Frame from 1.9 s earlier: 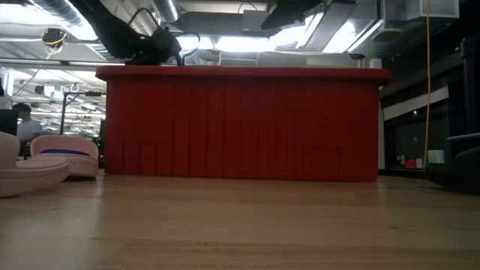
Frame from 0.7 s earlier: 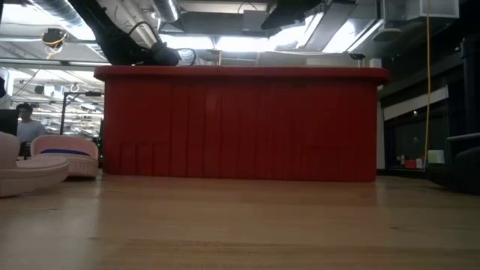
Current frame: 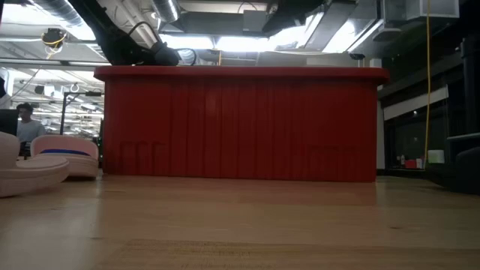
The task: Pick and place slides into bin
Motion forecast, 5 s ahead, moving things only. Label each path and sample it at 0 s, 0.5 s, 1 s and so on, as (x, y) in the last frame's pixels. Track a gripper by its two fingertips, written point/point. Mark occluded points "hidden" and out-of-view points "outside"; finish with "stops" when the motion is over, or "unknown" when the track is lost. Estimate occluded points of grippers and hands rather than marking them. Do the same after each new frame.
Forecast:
left gripper: (173, 109)/(183, 109) (167, 109)/(191, 107) (168, 92)/(193, 87) (166, 65)/(193, 56) (152, 15)/(187, 7) outside outside outside outside outside outside

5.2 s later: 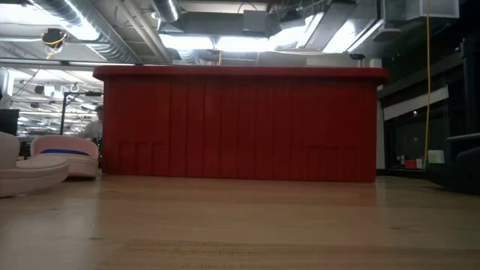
black slide: (463, 172) (463, 172) (463, 172) (463, 172) (462, 170) (457, 161) (413, 112) (359, 53) (316, 6) (311, 9) (300, 13)

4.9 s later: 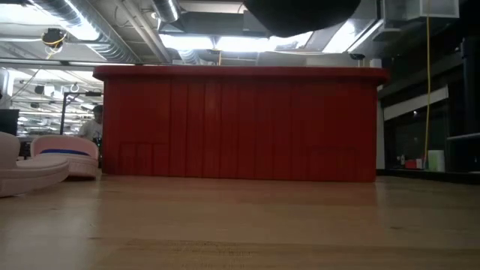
black slide: (301, 13) (296, 13) (291, 13) (285, 11) (280, 12) (274, 12) (270, 12) (265, 14) (259, 18) (243, 33) (222, 54)
left gripper: outside outside outside outside outside outside outside outside (245, 13)/(251, 9) (230, 30)/(235, 26) (211, 52)/(215, 49)
right gripper: outside outside outside outside outside (285, 7)/(289, 10) (284, 7)/(288, 10) (279, 6)/(287, 12) (275, 5)/(286, 13) outside outside

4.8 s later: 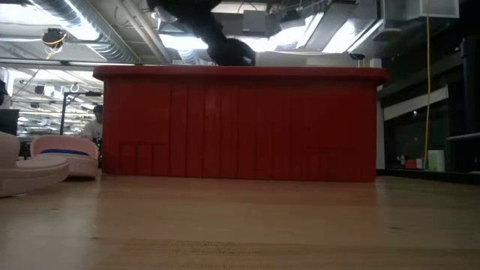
black slide: (233, 54) (207, 54) (191, 55) hidden hidden hidden hidden hidden hidden hidden hidden
left gripper: (220, 46)/(224, 43) (197, 60)/(202, 57) (184, 78)/(189, 76) (184, 95)/(189, 93) (185, 102)/(189, 101) (187, 109)/(192, 108) (190, 116)/(194, 115) (189, 119)/(197, 118) (184, 119)/(203, 118) (182, 116)/(207, 113) (182, 97)/(209, 86)

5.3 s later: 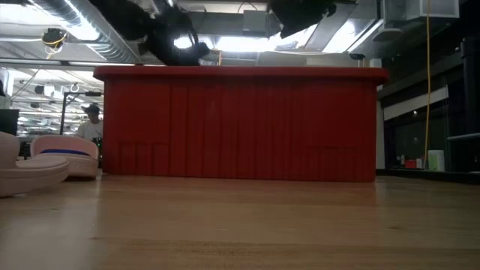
left gripper: (180, 74)/(209, 51) (176, 12)/(203, 13) outside outside outside outside outside outside outside outside outside
right gripper: (281, 38)/(270, 8) (259, 16)/(269, 4) outside outside outside outside outside outside outside outside outside

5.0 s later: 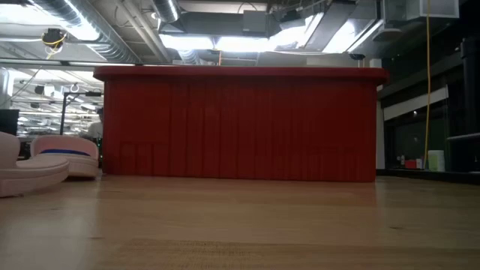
pink slide: (23, 170) (23, 170) (23, 170) (23, 170) (25, 167) (27, 161) (40, 85) (124, 21) (174, 8) (214, 7) (251, 24)

